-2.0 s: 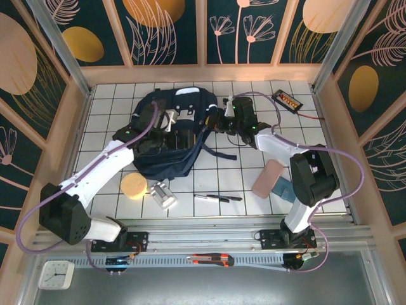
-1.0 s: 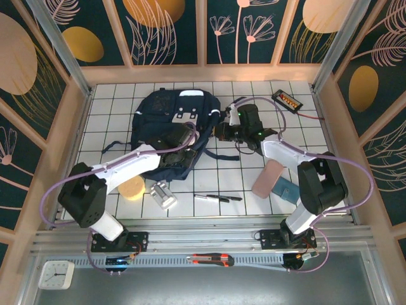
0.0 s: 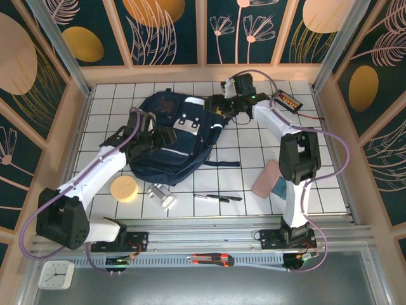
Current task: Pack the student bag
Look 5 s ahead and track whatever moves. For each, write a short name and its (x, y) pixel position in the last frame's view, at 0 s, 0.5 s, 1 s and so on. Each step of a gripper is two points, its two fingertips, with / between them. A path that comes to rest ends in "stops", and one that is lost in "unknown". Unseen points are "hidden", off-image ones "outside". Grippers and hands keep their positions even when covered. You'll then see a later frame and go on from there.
navy blue backpack: (174, 135) (174, 135) (174, 135) (176, 133) (178, 128) (178, 126) (176, 125) (175, 125) (177, 127) stops
robot's left gripper: (158, 143)/(172, 137) (159, 164)/(167, 152) (160, 162)/(165, 150) (162, 156)/(162, 156) (162, 138)/(162, 138) (163, 129)/(163, 128) (163, 125)/(163, 124) (165, 117)/(165, 116) (165, 123)/(165, 122) (166, 125)/(166, 125) (166, 127)/(166, 127)
robot's right gripper: (204, 107)/(215, 111) (191, 128)/(202, 132) (192, 131)/(202, 135) (193, 131)/(203, 134) (202, 125)/(216, 128) (204, 135)/(212, 125) (217, 109)/(225, 107) (205, 123)/(212, 130) (208, 125)/(213, 129) (210, 127)/(212, 128) (212, 131)/(212, 132)

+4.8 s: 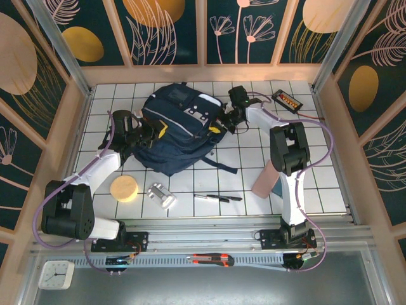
navy blue backpack: (178, 128) (179, 131) (177, 131) (177, 132) (177, 132) (177, 132) (176, 133) (173, 133) (173, 132) (193, 124) (195, 127)
robot's left gripper: (166, 126)/(166, 126) (162, 129)/(162, 129) (160, 129)/(160, 129) (159, 130)/(159, 129) (159, 130)/(159, 130) (159, 131)/(159, 130) (158, 131)/(158, 131) (155, 131)/(155, 131) (157, 133)/(157, 121) (149, 127)/(165, 115) (183, 116)/(195, 131)
robot's right gripper: (211, 130)/(211, 130) (212, 131)/(212, 131) (208, 130)/(212, 133) (209, 134)/(212, 135) (210, 133)/(212, 134) (210, 134)/(213, 135) (211, 134)/(211, 134) (191, 139)/(191, 139) (185, 136)/(185, 136) (225, 115)/(225, 115) (225, 120)/(225, 120)

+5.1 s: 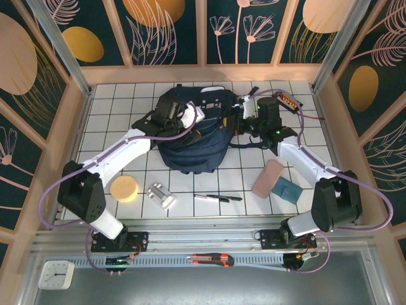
navy blue backpack: (195, 128) (195, 128) (199, 124) (203, 123) (202, 119) (196, 126) (194, 128) (191, 128) (194, 127) (196, 126) (199, 124)
robot's left gripper: (186, 116)/(197, 132) (198, 115)/(203, 126) (207, 114)/(207, 114) (215, 105)/(215, 105) (199, 82)/(200, 82) (194, 82)/(195, 82) (193, 84)/(194, 84) (191, 84)/(191, 84) (194, 85)/(195, 85) (198, 81)/(199, 81) (201, 80)/(201, 80)
robot's right gripper: (225, 120)/(225, 120) (225, 120)/(225, 120) (225, 114)/(225, 114) (215, 120)/(215, 120) (209, 120)/(209, 120) (189, 138)/(189, 138) (172, 143)/(172, 143) (162, 140)/(162, 140) (168, 148)/(168, 148) (149, 163)/(149, 162) (147, 170)/(145, 163)

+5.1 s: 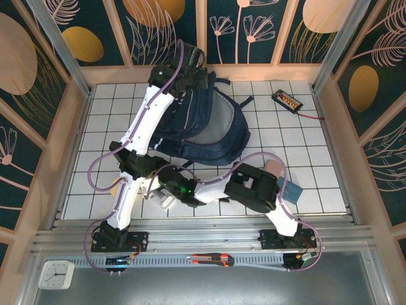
navy blue backpack: (199, 124) (200, 123) (200, 124) (196, 130) (180, 137) (169, 140) (174, 141) (179, 141) (183, 140) stops
pink case: (268, 179) (268, 179) (268, 179) (268, 179) (267, 178) (266, 175) (263, 158) (247, 139) (214, 116) (198, 120) (193, 121)
robot's left gripper: (200, 80)/(201, 80) (196, 78)/(196, 78) (197, 81)/(198, 81) (204, 97)/(205, 97) (180, 123)/(180, 123) (183, 124)/(183, 124) (184, 119)/(184, 119) (187, 106)/(187, 106) (192, 104)/(192, 104) (191, 98)/(192, 98) (190, 97)/(190, 97)
robot's right gripper: (151, 169)/(149, 160) (183, 151)/(194, 134) (242, 109)/(262, 115) (259, 162)/(278, 173) (259, 166)/(278, 176) (260, 167)/(278, 176) (260, 162)/(274, 169) (256, 118)/(267, 129) (212, 101)/(223, 112) (193, 107)/(203, 120) (197, 110)/(208, 123)

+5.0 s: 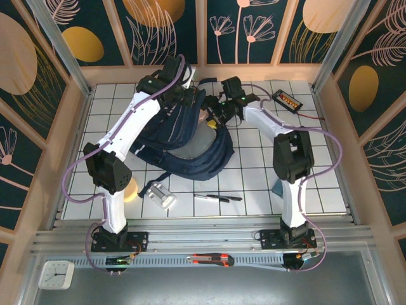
teal wallet: (287, 190) (287, 190) (287, 190) (287, 190) (287, 190) (287, 190) (286, 187) (284, 182) (282, 178) stops
robot's left gripper: (190, 97)/(190, 97) (190, 97)/(191, 97) (192, 97)/(192, 97) (192, 97)/(192, 97) (192, 97)/(192, 97) (188, 102)/(189, 102) stops
robot's right gripper: (197, 110)/(208, 123) (227, 114)/(235, 121) (209, 113)/(209, 113) (189, 118)/(189, 118) (244, 95)/(258, 109) (275, 168)/(292, 185) (275, 182)/(292, 199) (270, 176)/(287, 191) (256, 144)/(274, 158) (275, 165)/(290, 181) (275, 166)/(291, 182)

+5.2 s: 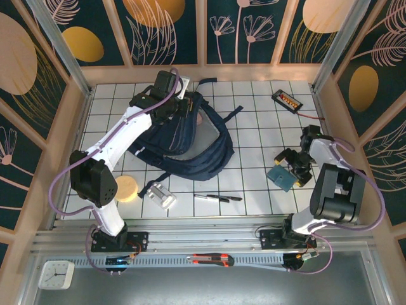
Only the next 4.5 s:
teal wallet: (282, 178) (277, 172) (273, 165) (270, 158) (268, 158) (261, 156) (255, 149) (238, 127) hidden hidden
robot's right gripper: (278, 165)/(294, 182) (276, 174)/(290, 192) (255, 155)/(268, 169) (267, 153)/(284, 166) (263, 152)/(277, 160) (265, 154)/(267, 155) (264, 149)/(265, 150) (258, 121)/(259, 122) (198, 125)/(199, 126) (196, 121)/(206, 129)

